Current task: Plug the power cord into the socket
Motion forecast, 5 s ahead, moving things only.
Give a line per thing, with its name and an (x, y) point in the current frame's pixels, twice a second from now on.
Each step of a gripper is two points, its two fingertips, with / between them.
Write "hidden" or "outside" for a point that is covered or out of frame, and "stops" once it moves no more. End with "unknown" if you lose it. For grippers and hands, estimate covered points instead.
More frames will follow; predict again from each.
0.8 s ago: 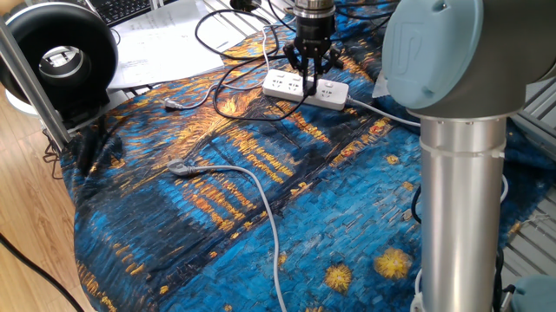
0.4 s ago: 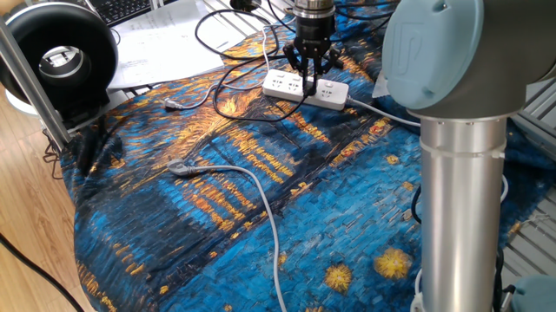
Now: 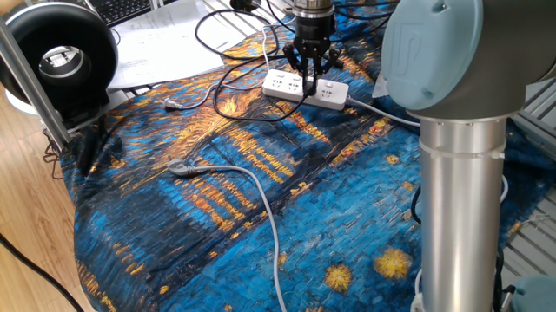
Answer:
gripper: (311, 84)/(303, 83) (310, 82)/(303, 81) (311, 77)/(295, 73) (309, 73)/(293, 69) (301, 66)/(290, 61) (299, 59)/(295, 54) (313, 66)/(307, 57) (314, 63)/(314, 54) (311, 55)/(316, 46) (295, 53)/(305, 44) (271, 50)/(283, 42)

